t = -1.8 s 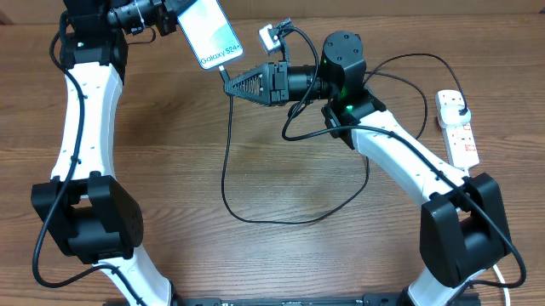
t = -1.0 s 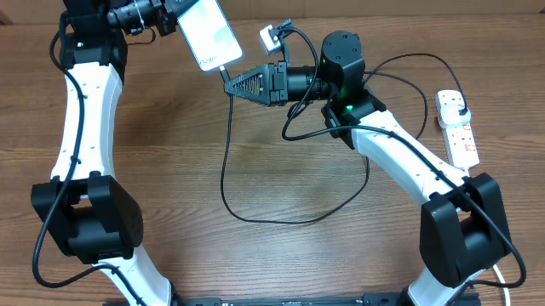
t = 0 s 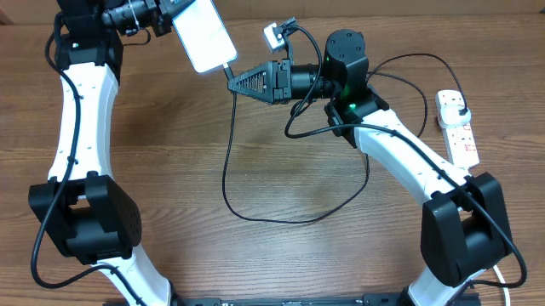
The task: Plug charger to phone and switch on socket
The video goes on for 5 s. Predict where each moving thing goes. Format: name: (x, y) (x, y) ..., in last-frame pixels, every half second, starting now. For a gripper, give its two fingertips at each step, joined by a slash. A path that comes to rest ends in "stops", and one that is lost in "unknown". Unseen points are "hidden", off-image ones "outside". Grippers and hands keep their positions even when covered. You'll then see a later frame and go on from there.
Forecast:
Galaxy smartphone: (202, 34) (204, 33) (205, 33) (207, 33) (210, 34) (210, 36) (209, 39) (191, 42) (194, 56) (222, 82) (246, 97)
black charger cable: (339, 138) (339, 138) (339, 138) (339, 138) (339, 138) (338, 139) (337, 139) (333, 139) (333, 143) (338, 150) (341, 153)
robot's left gripper: outside outside outside outside outside outside (221, 1)/(221, 1) (190, 1)/(190, 1) (195, 20)/(195, 19) (229, 56)/(229, 56) (258, 73)/(258, 73)
robot's right gripper: (232, 84)/(232, 84) (232, 83)/(232, 83) (232, 84)/(232, 84) (232, 84)/(232, 84) (232, 85)/(232, 85) (231, 88)/(231, 88) (231, 79)/(235, 83) (241, 71)/(247, 80) (275, 85)/(292, 106) (296, 84)/(322, 103) (309, 88)/(339, 107)

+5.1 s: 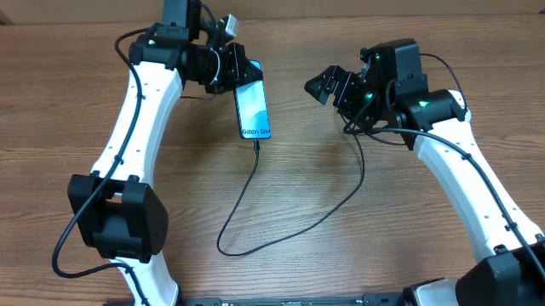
Galaxy smartphone: (250, 99) (250, 109) (253, 124) (258, 132) (266, 143) (266, 146) stops
black charger cable: (341, 154) (342, 157) (344, 162) (346, 166) (349, 168) stops
robot's left gripper: (259, 75)/(259, 75) (258, 88)/(259, 88) (259, 104)/(259, 104) (267, 111)/(267, 110) (272, 125)/(272, 125) (271, 127)/(271, 127) (271, 128)/(272, 128) (269, 127)/(269, 127) stops
robot's right gripper: (309, 88)/(340, 107) (311, 90)/(342, 109) (313, 90)/(344, 110) (314, 92)/(346, 112) (316, 94)/(348, 114) stops

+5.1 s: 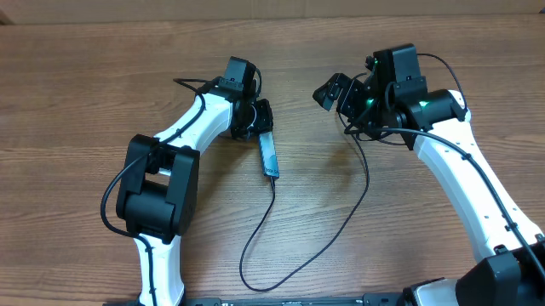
robot's left gripper: (266, 129)/(271, 127) (266, 129)/(271, 127) (263, 130)/(274, 126) (263, 130)/(274, 126) (249, 133)/(282, 123) (194, 101)/(237, 99) (149, 82)/(205, 77) stops
robot's right gripper: (317, 96)/(350, 116) (317, 96)/(350, 116) (317, 96)/(350, 116) (317, 96)/(350, 116) (317, 97)/(350, 117) (319, 97)/(352, 117) (319, 97)/(352, 117) (332, 96)/(364, 117) (477, 98)/(503, 132) (487, 106)/(514, 137) (472, 104)/(499, 130)

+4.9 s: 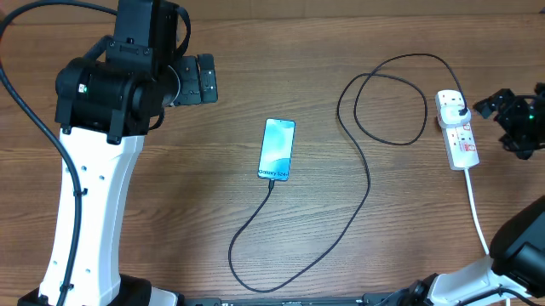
robot's right gripper: (476, 107)/(502, 135) (451, 103)/(479, 125) (447, 105)/(474, 126) (443, 106)/(470, 126) (441, 104)/(468, 123) (437, 104)/(465, 122) (437, 104)/(466, 122) (440, 105)/(469, 123) (439, 107)/(468, 125) stops

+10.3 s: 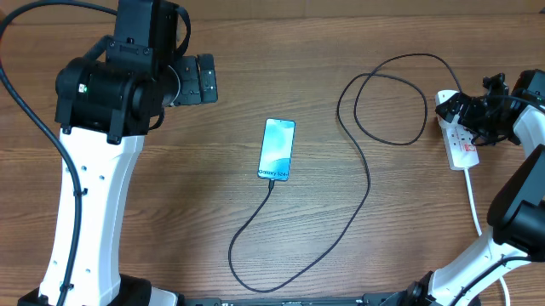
robot's left gripper: (150, 82)/(206, 77) (150, 82)/(206, 77) (150, 82)/(206, 77) (150, 82)/(206, 77) (150, 82)/(206, 77) (150, 82)/(206, 77) (150, 82)/(206, 77) (149, 88)/(205, 83) (160, 56)/(218, 51) (160, 65)/(215, 60) (126, 111)/(179, 111)
robot's right gripper: (437, 111)/(467, 126) (436, 109)/(463, 125) (436, 109)/(464, 125) (458, 105)/(489, 129) (452, 94)/(492, 116) stops

